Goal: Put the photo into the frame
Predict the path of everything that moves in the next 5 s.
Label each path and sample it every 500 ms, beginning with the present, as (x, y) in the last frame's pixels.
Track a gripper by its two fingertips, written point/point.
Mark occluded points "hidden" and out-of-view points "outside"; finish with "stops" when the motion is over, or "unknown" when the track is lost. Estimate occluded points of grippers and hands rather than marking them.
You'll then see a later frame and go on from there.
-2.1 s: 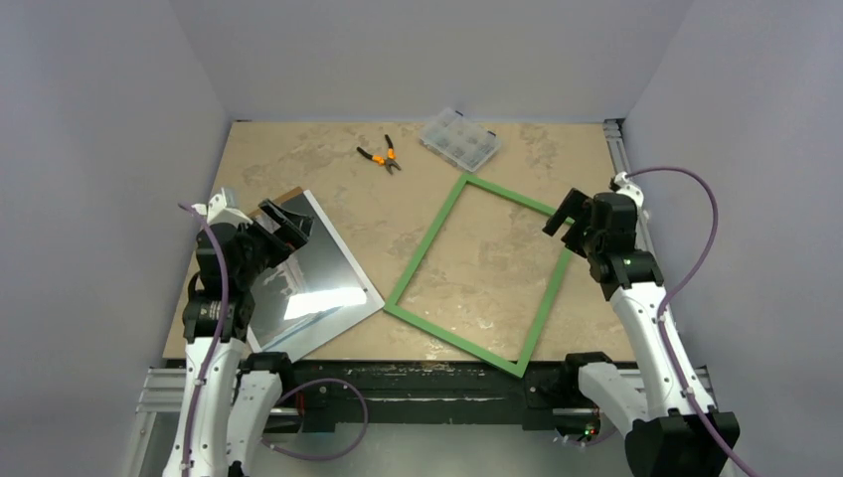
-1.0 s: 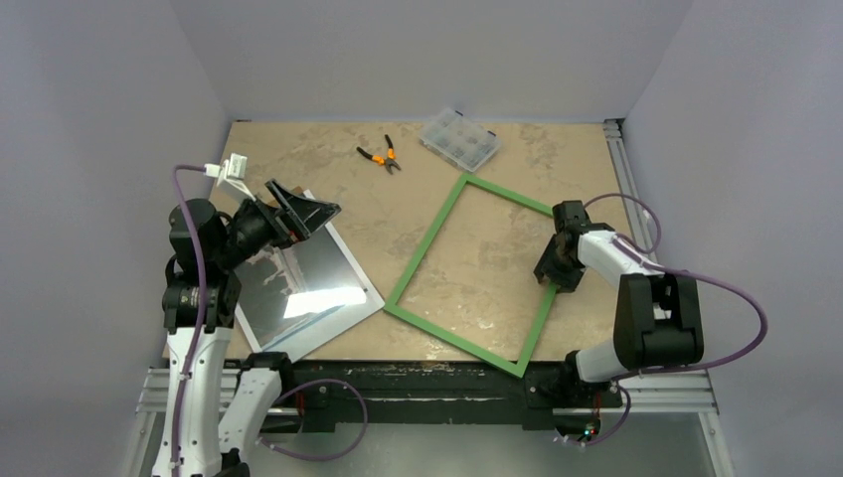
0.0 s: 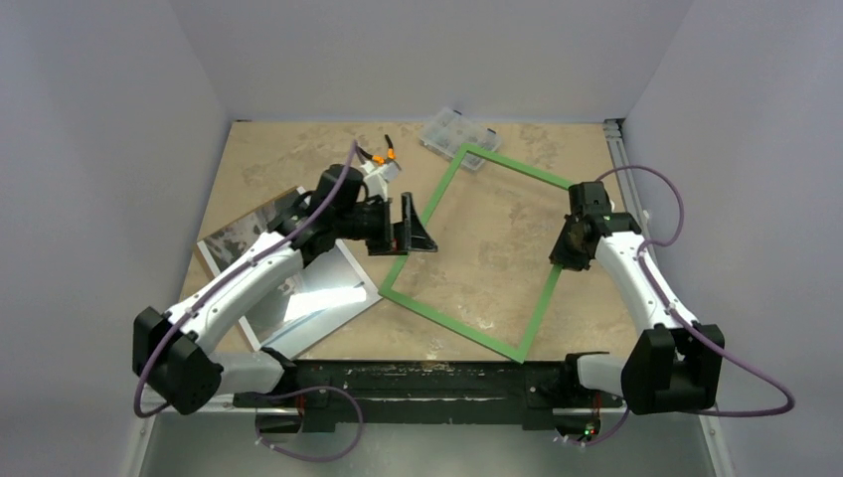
green wooden picture frame: (486, 246) (485, 244) (484, 241) (483, 236) (469, 231) (430, 217) (416, 205) (428, 209) (444, 218) (478, 235) (483, 242)
robot's left gripper: (410, 250)/(436, 246) (492, 280)/(521, 284) (520, 303)/(547, 305) (546, 303)/(548, 303) (530, 300)/(535, 300) (498, 273)/(502, 273) (499, 262)/(501, 262) (508, 276)/(510, 276) (496, 271)/(513, 276) (478, 252)/(514, 270) (493, 262)/(527, 292)
robot's right gripper: (556, 262)/(560, 264) (556, 261)/(560, 263) (553, 254)/(557, 256) (551, 253)/(555, 255) (531, 229)/(564, 248) (515, 208)/(543, 221) (500, 187)/(509, 198) (500, 178)/(503, 183) (507, 184)/(509, 186) (534, 203)/(537, 207) (538, 210)/(542, 214)

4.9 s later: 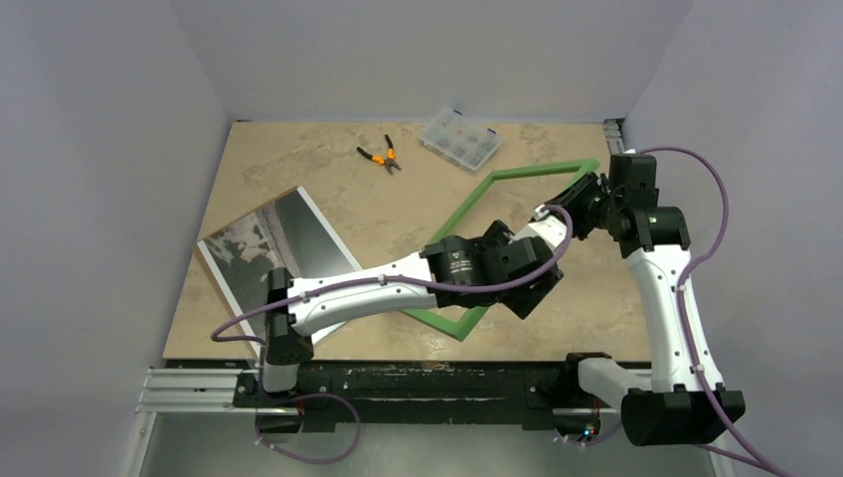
green wooden picture frame: (483, 242) (483, 240) (479, 238) (467, 226) (446, 216) (463, 240) (468, 247) (474, 240) (477, 243) (477, 250) (473, 259)
robot's left gripper: (494, 262)/(528, 291) (491, 262)/(503, 272) (490, 262)/(497, 268) (464, 241)/(472, 246) (445, 223)/(452, 224) (465, 232)/(471, 231) (456, 232)/(461, 229) (463, 225)/(469, 221) (442, 238)/(447, 236) (431, 248)/(437, 246) (402, 289)/(408, 289)
robot's right gripper: (538, 210)/(542, 214) (537, 209)/(540, 214) (524, 195)/(539, 216) (529, 184)/(551, 209) (523, 201)/(548, 224) (518, 223)/(544, 245) (516, 260)/(541, 279) (510, 279)/(531, 296) (512, 280)/(530, 293) (520, 277)/(538, 288) (526, 268)/(548, 280)

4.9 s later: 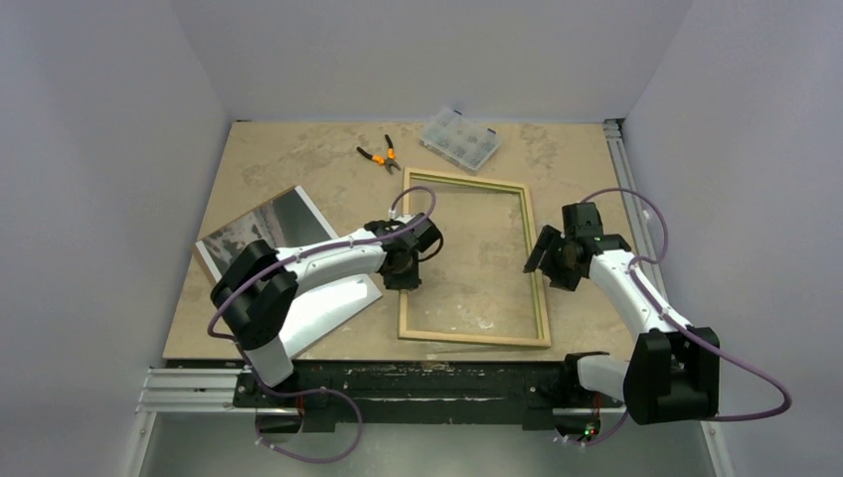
green wooden picture frame: (473, 258) (477, 262) (478, 264) (486, 262) stops
robot's left gripper: (403, 288)/(409, 287) (399, 291)/(425, 291) (401, 289)/(416, 288) (417, 288)/(421, 287) (419, 285)/(441, 282) (399, 263)/(429, 258) (349, 268)/(382, 263) (318, 307)/(349, 298) (361, 293)/(387, 283) (359, 292)/(384, 282) (314, 301)/(326, 297)
robot's right gripper: (526, 270)/(547, 282) (526, 262)/(553, 276) (526, 262)/(553, 276) (526, 263)/(553, 276) (525, 262)/(554, 276) (519, 258)/(551, 273) (480, 263)/(510, 273) (439, 285)/(471, 289) (427, 286)/(459, 289) (409, 288)/(441, 288) (371, 286)/(402, 285)

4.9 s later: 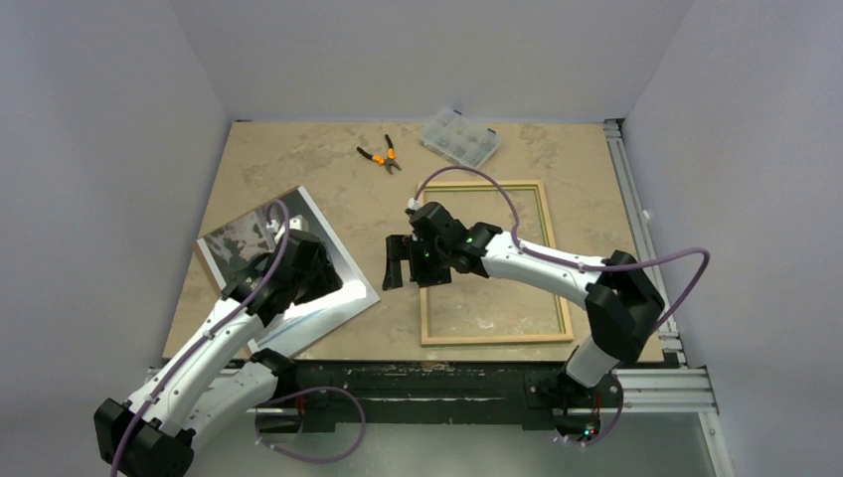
white-bordered photo: (288, 273) (288, 273) (288, 273) (288, 273) (288, 273) (288, 272) (288, 270) (288, 259) (290, 250) stops
brown backing board: (286, 273) (286, 273) (286, 273) (286, 273) (286, 273) (286, 272) (286, 270) (287, 260) (289, 252) stops
clear plastic sheet: (288, 273) (288, 273) (288, 273) (288, 273) (288, 273) (288, 272) (288, 270) (288, 259) (290, 250) stops
robot's left gripper: (320, 290)/(340, 282) (315, 314)/(320, 312) (321, 314)/(326, 313) (303, 277)/(327, 267) (296, 246)/(324, 244) (307, 246)/(333, 247) (312, 251)/(339, 249) (313, 253)/(340, 251) (310, 269)/(340, 259) (306, 305)/(337, 287) (278, 317)/(300, 291)
robot's right gripper: (385, 287)/(416, 285) (355, 283)/(383, 283) (352, 287)/(376, 288) (361, 289)/(382, 285) (337, 310)/(339, 309) (321, 344)/(321, 344) (325, 342)/(325, 342) (353, 301)/(353, 301) (359, 265)/(359, 265) (372, 239)/(372, 239) (370, 212)/(393, 214)

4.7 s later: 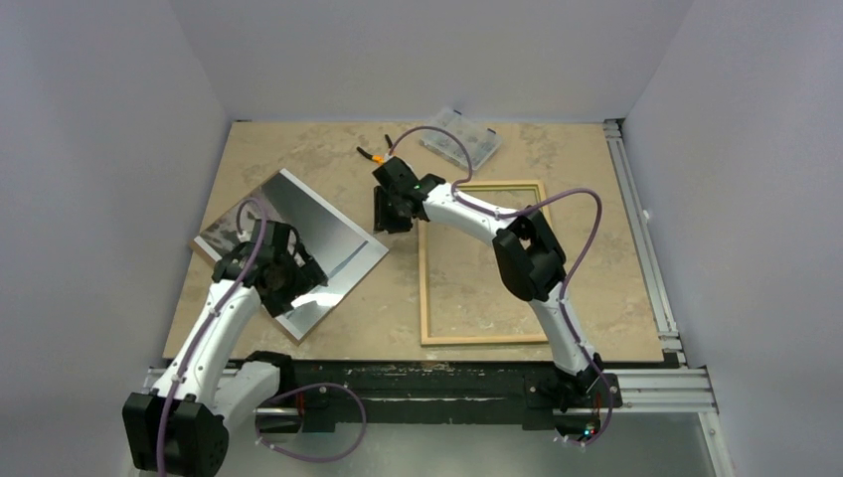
white-bordered photo: (291, 249) (294, 248) (297, 248) (313, 246) (334, 243) (347, 242) (349, 244) stops
brown backing board: (290, 250) (293, 250) (296, 249) (312, 247) (332, 244) (346, 243) stops
clear plastic sheet: (291, 249) (294, 248) (297, 248) (313, 246) (334, 243) (347, 242) (349, 244) stops
robot's left gripper: (296, 305)/(324, 284) (270, 321)/(288, 294) (274, 321)/(292, 295) (280, 317)/(304, 295) (294, 306)/(321, 288) (290, 289)/(316, 269) (295, 295)/(319, 277) (294, 305)/(319, 287) (297, 301)/(321, 283) (302, 300)/(325, 283) (304, 302)/(327, 285)
robot's right gripper: (376, 230)/(386, 230) (369, 216)/(391, 219) (360, 224)/(380, 228) (367, 245)/(386, 249) (393, 265)/(414, 269) (394, 274)/(420, 274) (394, 274)/(419, 274) (395, 275)/(419, 276) (397, 276)/(420, 277) (401, 273)/(425, 274) (402, 275)/(427, 276)

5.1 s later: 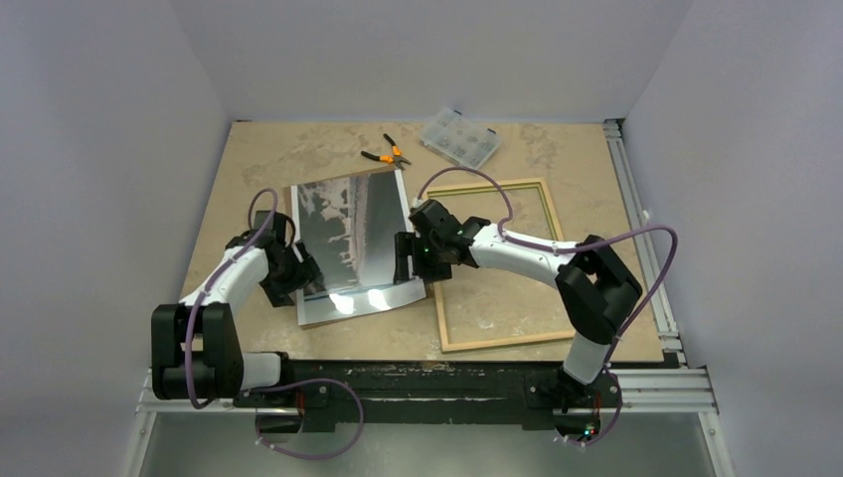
clear plastic sheet: (353, 244) (353, 246) (353, 246) (358, 245) (378, 244) (397, 244) (401, 244) (403, 243) (404, 241) (408, 239) (443, 231)
robot's left gripper: (297, 302)/(322, 286) (293, 300)/(317, 285) (300, 290)/(320, 277) (306, 289)/(325, 276) (334, 292)/(354, 282) (336, 293)/(356, 282) (336, 293)/(356, 282) (336, 293)/(357, 282) (336, 293)/(357, 282) (337, 293)/(357, 282) (331, 281)/(358, 267)
robot's right gripper: (395, 283)/(420, 282) (391, 290)/(417, 287) (398, 291)/(424, 291) (393, 275)/(416, 278) (422, 284)/(446, 289) (465, 278)/(495, 285) (458, 257)/(478, 267) (447, 238)/(458, 247) (443, 231)/(446, 235) (441, 236)/(441, 236) (456, 223)/(456, 223)

